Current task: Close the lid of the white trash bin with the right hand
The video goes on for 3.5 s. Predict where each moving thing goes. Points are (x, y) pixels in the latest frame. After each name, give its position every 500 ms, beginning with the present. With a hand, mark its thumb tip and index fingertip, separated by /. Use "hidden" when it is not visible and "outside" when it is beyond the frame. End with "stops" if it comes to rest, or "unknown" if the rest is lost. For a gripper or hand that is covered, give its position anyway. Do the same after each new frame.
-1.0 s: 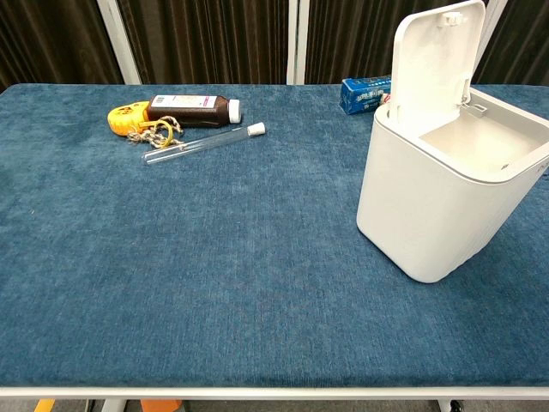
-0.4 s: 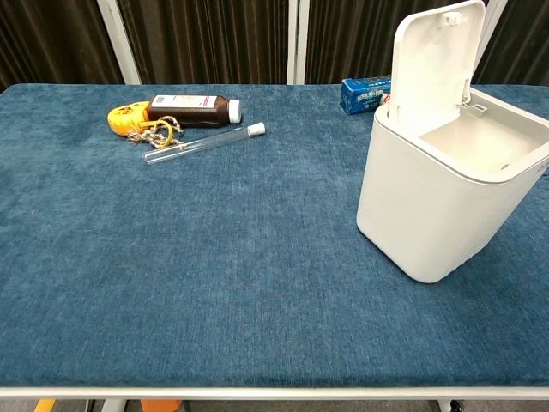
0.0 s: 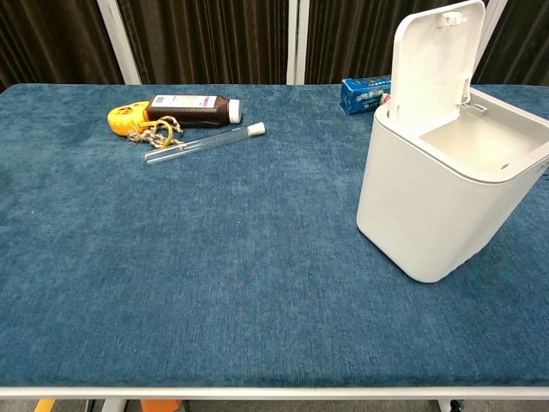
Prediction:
white trash bin lid: (435, 67) (435, 67) (435, 67) (451, 70) (477, 93) (468, 127) stops
black robot hand: outside outside (400, 8)/(439, 33) (429, 11)/(462, 43) (446, 34)/(479, 85) (468, 82)/(498, 137) (468, 92)/(491, 143) outside

